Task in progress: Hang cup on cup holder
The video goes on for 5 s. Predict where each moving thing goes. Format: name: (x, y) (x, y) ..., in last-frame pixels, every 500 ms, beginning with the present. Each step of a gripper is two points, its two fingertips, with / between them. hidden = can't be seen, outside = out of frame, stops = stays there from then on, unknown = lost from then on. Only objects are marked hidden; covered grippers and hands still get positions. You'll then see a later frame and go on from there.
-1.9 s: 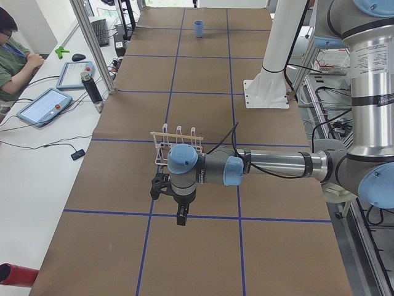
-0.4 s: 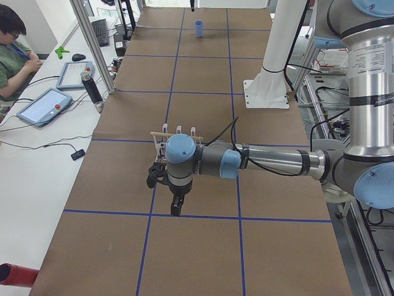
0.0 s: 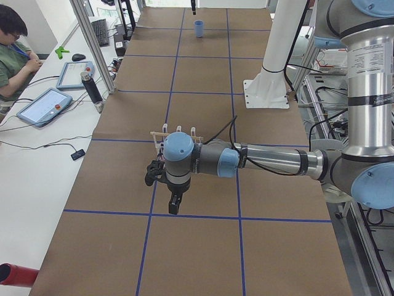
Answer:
light blue cup: (199, 28) (199, 28) (199, 28) (198, 28) (198, 28) (189, 27) (188, 31) (186, 34) (194, 32) (203, 27) (209, 21)
robot's left gripper: (175, 211)/(182, 190) (175, 211)/(182, 190) (175, 209)/(182, 189) (175, 209)/(181, 188) (175, 209)/(182, 188) (171, 204)/(179, 184) (166, 180)/(172, 160) (166, 150)/(169, 129) (174, 114)/(174, 94) (185, 78)/(182, 58) (196, 51)/(192, 33)
robot's right gripper: (193, 16)/(193, 10) (197, 21)/(196, 16) (198, 24)/(197, 19) (198, 25)/(197, 22) (197, 24)/(197, 24) (188, 23)/(187, 22) (181, 30)/(180, 30) (185, 35)/(185, 36) (196, 33)/(196, 33) (204, 30)/(203, 30) (209, 25)/(209, 26)

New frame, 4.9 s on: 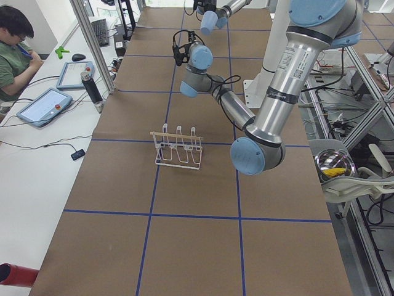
light blue cup: (209, 22) (211, 18) (214, 15) (216, 14) (217, 14) (217, 14) (218, 14) (218, 14) (218, 17) (219, 18) hidden
robot's left gripper: (194, 54)/(190, 36) (201, 42)/(197, 25) (206, 36)/(201, 20) (211, 34)/(206, 18) (214, 32)/(210, 18) (216, 30)/(211, 15) (216, 28)/(212, 16) (216, 28)/(212, 16) (217, 29)/(213, 16) (210, 35)/(208, 22) (194, 44)/(193, 30)
robot's right gripper: (208, 27)/(208, 27) (211, 21)/(211, 22) (213, 21)/(212, 22) (214, 22)/(213, 22) (215, 23)/(214, 23) (215, 24)/(215, 24) (216, 23)/(216, 24) (217, 21)/(215, 28) (219, 16)/(215, 29) (208, 14)/(205, 25) (186, 13)/(184, 19)

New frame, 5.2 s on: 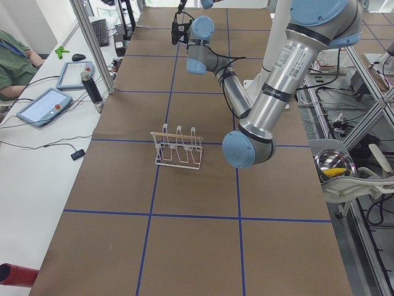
light blue cup: hidden (175, 64) (174, 75) (170, 92) (162, 101) (158, 109) (159, 114) (161, 119) (162, 124) (165, 129) (167, 132)
robot's left gripper: (189, 48)/(189, 34) (175, 62)/(178, 48) (168, 78)/(173, 66) (164, 94)/(168, 84) (154, 104)/(158, 94) (150, 111)/(155, 101) (152, 115)/(156, 106) (155, 120)/(159, 111) (156, 125)/(160, 116) (155, 128)/(160, 117) (152, 122)/(157, 109)
robot's right gripper: (178, 11)/(178, 15) (164, 3)/outside (171, 2)/outside (183, 2)/outside (188, 5)/outside (189, 8)/(187, 1) stops

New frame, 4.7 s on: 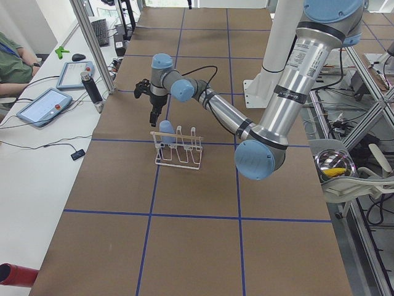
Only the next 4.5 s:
robot's left gripper: (154, 126)/(159, 114) (151, 118)/(156, 104) (153, 139)/(160, 124) (152, 183)/(159, 164) (149, 210)/(156, 189) (159, 227)/(165, 205) (168, 214)/(172, 192) (174, 212)/(178, 190) (175, 214)/(178, 191) (175, 216)/(178, 194)
robot's right gripper: (189, 10)/(188, 3) (189, 10)/(188, 4) (190, 10)/(189, 4) (191, 7)/(191, 2) (194, 5)/(194, 0) stops

